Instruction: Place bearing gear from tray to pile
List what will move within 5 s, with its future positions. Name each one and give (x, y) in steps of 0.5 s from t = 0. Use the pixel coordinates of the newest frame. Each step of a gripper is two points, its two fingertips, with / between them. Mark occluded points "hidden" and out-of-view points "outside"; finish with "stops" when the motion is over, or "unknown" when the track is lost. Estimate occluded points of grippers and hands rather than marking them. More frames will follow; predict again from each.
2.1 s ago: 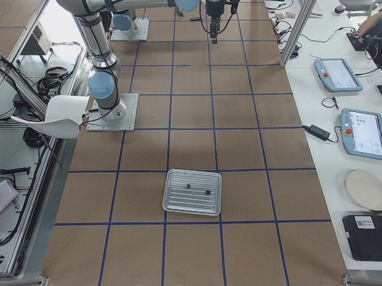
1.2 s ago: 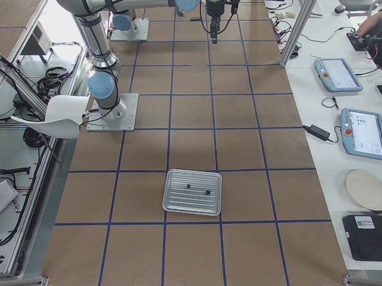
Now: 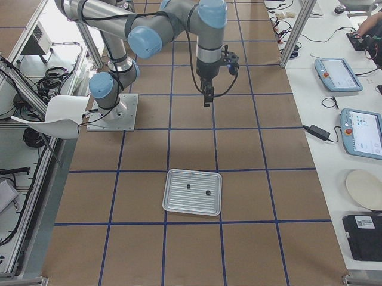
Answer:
small black bearing gear: (189, 187) (189, 187) (189, 187) hidden hidden hidden (192, 187) (195, 151) (197, 98) (201, 75) (204, 52)
robot's right gripper: (204, 90)/(207, 106) (191, 135)/(197, 155) (198, 169)/(205, 188) (194, 177)/(200, 194) (187, 179)/(193, 194) (186, 184)/(189, 194) (185, 186)/(187, 190) (190, 146)/(191, 151) (197, 96)/(197, 99) (202, 61)/(201, 64) (206, 49)/(205, 52)

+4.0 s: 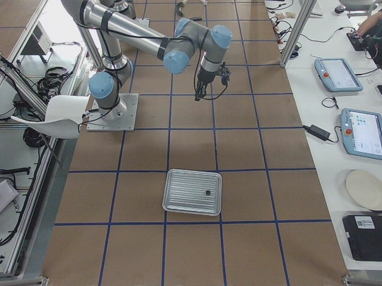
small black bearing gear: (197, 99) (200, 76) (204, 53) (206, 49) (211, 59) (216, 68) stops
robot's left gripper: outside outside outside outside outside outside/(200, 4) (208, 27)/(209, 34) (210, 53)/(211, 62) (213, 62)/(215, 72) (215, 63)/(217, 72) (215, 68)/(216, 73)
robot's right gripper: (197, 98)/(197, 101) (202, 62)/(201, 65) (206, 49)/(205, 52) (207, 49)/(206, 51) (209, 45)/(205, 54) (215, 53)/(213, 63) (215, 79)/(216, 91) (210, 131)/(213, 148) (205, 172)/(210, 190) (204, 182)/(208, 199) (205, 185)/(208, 200)

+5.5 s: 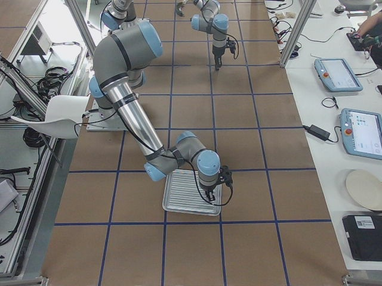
small black bearing gear: (217, 69) (214, 47) (211, 27) hidden hidden hidden hidden hidden hidden hidden hidden
small black bearing gear: hidden hidden (210, 196) (206, 168) (201, 140) (197, 114) (197, 92) (198, 72) (205, 63) (211, 57) (212, 58)
robot's left gripper: (215, 68)/(216, 71) (216, 48)/(217, 50) (210, 26)/(209, 28) (204, 13)/(204, 14) (197, 9)/(197, 11) (199, 5)/(197, 10) (211, 5)/(208, 12) (211, 10)/(210, 18) (210, 14)/(210, 21) (210, 16)/(209, 24) (210, 21)/(210, 29)
robot's right gripper: (207, 189)/(209, 199) (207, 191)/(209, 197) (208, 190)/(209, 195) (209, 167)/(211, 172) (201, 134)/(202, 138) (197, 110)/(197, 113) (197, 86)/(197, 89) (199, 69)/(198, 71) (209, 57)/(208, 59) (211, 56)/(210, 58) (215, 48)/(212, 58)

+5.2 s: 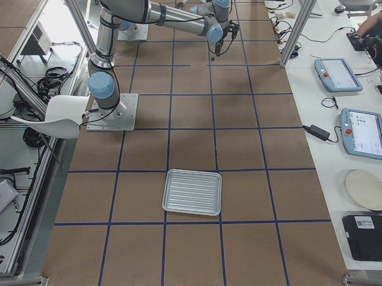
robot's left gripper: (209, 24)/(210, 32) (208, 39)/(209, 46) (208, 51)/(210, 59) (210, 54)/(212, 63) (210, 59)/(210, 64) (211, 56)/(212, 59) (212, 31)/(212, 34) (204, 14)/(203, 16) (197, 12)/(196, 14) stops
robot's right gripper: (221, 46)/(218, 56) (224, 41)/(223, 53) (212, 37)/(212, 48) stops

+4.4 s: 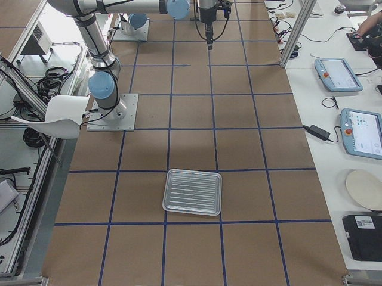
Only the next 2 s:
robot's left gripper: (197, 13)/(196, 15) (197, 12)/(195, 16) (200, 6)/(199, 12) (209, 1)/(208, 8) outside

